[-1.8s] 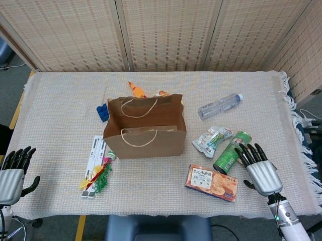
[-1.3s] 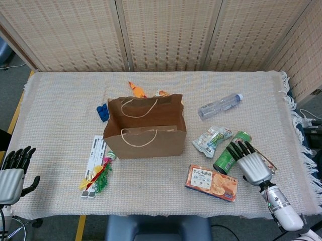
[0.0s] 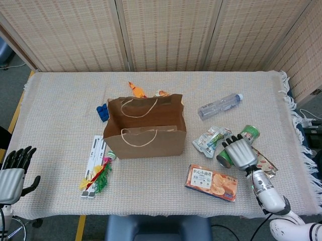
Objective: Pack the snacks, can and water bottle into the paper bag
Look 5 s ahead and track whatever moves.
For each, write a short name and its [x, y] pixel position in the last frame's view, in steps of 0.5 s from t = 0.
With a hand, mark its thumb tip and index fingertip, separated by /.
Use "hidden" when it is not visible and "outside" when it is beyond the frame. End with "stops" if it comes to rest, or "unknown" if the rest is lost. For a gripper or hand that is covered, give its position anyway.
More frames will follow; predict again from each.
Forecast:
green chip can: [238, 147] [243, 110] [197, 83] [170, 88] [153, 106] [144, 120] hidden [146, 137] stops
white and green snack pouch: [212, 141] [212, 141] [212, 141] [212, 141] [212, 141] [212, 141] [212, 141] [212, 141] [212, 140] [215, 141] [221, 140]
right robot hand: [233, 165]/[223, 143] [236, 136]/[224, 110] [193, 108]/[184, 84] [176, 111]/[159, 89] [169, 115]/[139, 98] [167, 116]/[130, 100] [182, 131]/[156, 106] [211, 148]/[198, 120] [217, 147]/[209, 127] [208, 148]/[205, 130] [213, 143]/[210, 128]

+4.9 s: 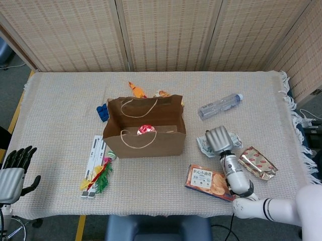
white and green snack pouch: [218, 143] [205, 128] [176, 111] [168, 109] [166, 125] [165, 129] stops
gold foil snack pack: [258, 163] [258, 163] [258, 163] [258, 163] [258, 163] [258, 163] [258, 163] [257, 163] [257, 162] [254, 160] [250, 145]
right robot hand: [210, 146]/[207, 132] [197, 132]/[193, 115] [165, 118]/[160, 100] [154, 117]/[153, 99] [160, 116]/[152, 84] [220, 134]/[208, 100] [253, 166]/[249, 133] [255, 175]/[256, 145] [253, 174]/[256, 148] [252, 167]/[254, 147] [247, 151]/[251, 132]

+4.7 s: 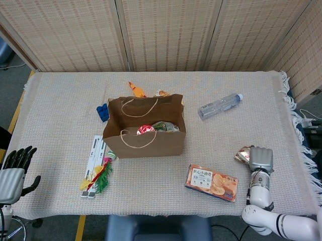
gold foil snack pack: [253, 159] [249, 136] [194, 108] [168, 108] [153, 112] [138, 128] stops
right robot hand: [250, 163]/[252, 147] [246, 143]/[251, 122] [194, 122]/[194, 90] [169, 124]/[169, 91] [153, 126]/[153, 99] [166, 120]/[163, 81] [208, 135]/[209, 99] [219, 172]/[214, 138] [207, 192]/[198, 159] [203, 193]/[193, 161] [202, 190]/[192, 158]

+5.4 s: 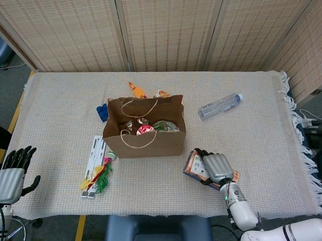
orange cookie box: [211, 173] [196, 127] [160, 99] [149, 100] [157, 107] [160, 122] [159, 126] stops
right robot hand: [201, 181]/[195, 149] [184, 139]/[187, 96] [150, 116]/[152, 68] [139, 117]/[138, 71] [147, 124]/[145, 80] [158, 122]/[157, 76] [202, 124]/[201, 83] [228, 124]/[224, 89] [222, 123]/[216, 93] [214, 120]/[208, 96] [210, 116]/[206, 97]

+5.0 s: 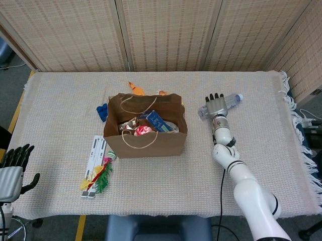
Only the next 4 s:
clear water bottle: [220, 106] [220, 111] [213, 100] [199, 79] [186, 76] [176, 82] [168, 88] [160, 102] [152, 118]
right robot hand: [210, 116]/[206, 97] [207, 114]/[204, 104] [205, 109]/[200, 92] [193, 96]/[188, 71] [200, 91]/[178, 75] [184, 102]/[166, 89] [179, 107]/[155, 93] [182, 105]/[148, 88] [180, 104]/[147, 86]

